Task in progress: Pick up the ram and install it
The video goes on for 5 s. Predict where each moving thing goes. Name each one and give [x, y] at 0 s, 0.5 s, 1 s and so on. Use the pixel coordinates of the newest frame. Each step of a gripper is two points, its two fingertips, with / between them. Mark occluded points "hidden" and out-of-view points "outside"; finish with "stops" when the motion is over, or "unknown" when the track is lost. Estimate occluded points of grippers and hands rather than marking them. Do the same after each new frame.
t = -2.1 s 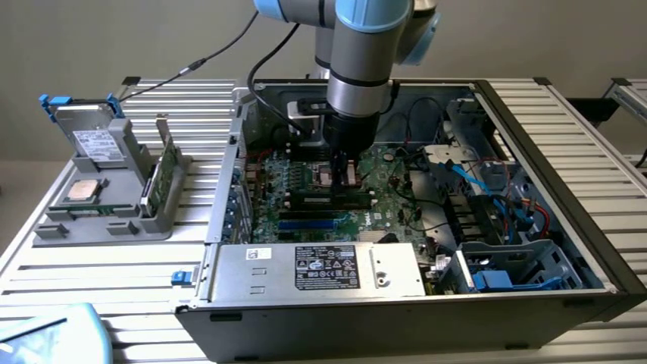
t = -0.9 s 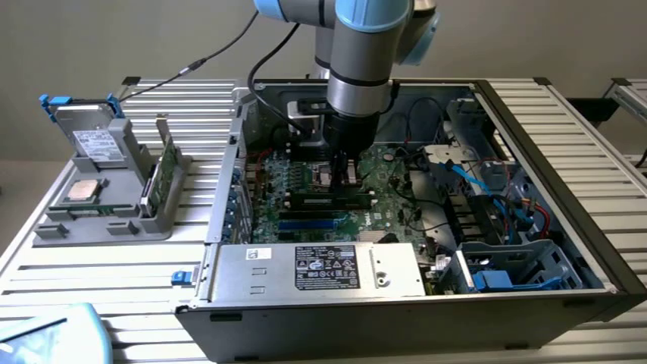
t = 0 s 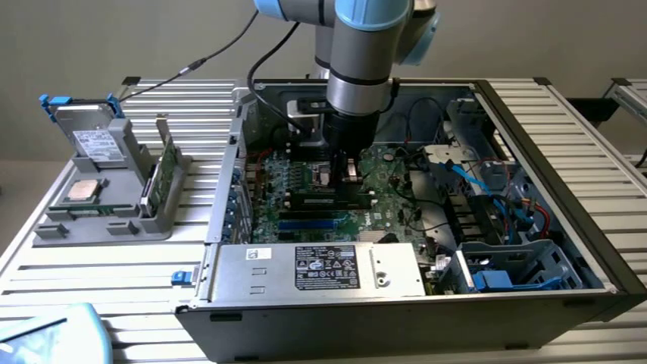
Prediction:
gripper: [334, 187]/[339, 206] [333, 183]/[337, 202] [332, 179]/[336, 198] [332, 180]/[335, 195] [333, 186]/[334, 191] [334, 188]/[334, 188] [334, 188]/[334, 188] [334, 188]/[334, 188] [334, 188]/[334, 188] [338, 188]/[338, 188] [345, 188]/[345, 188]

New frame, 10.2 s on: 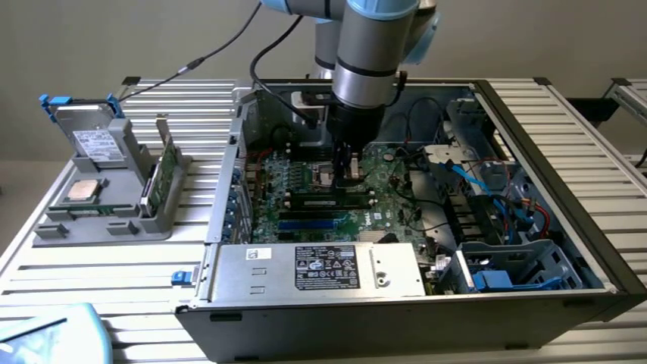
gripper: [337, 193]/[337, 193] [331, 193]/[331, 193] [324, 193]/[324, 193] [322, 193]/[322, 193] [321, 195]/[321, 195] [321, 195]/[321, 195] [322, 191]/[322, 191] [330, 189]/[330, 189] [337, 188]/[337, 188] stops

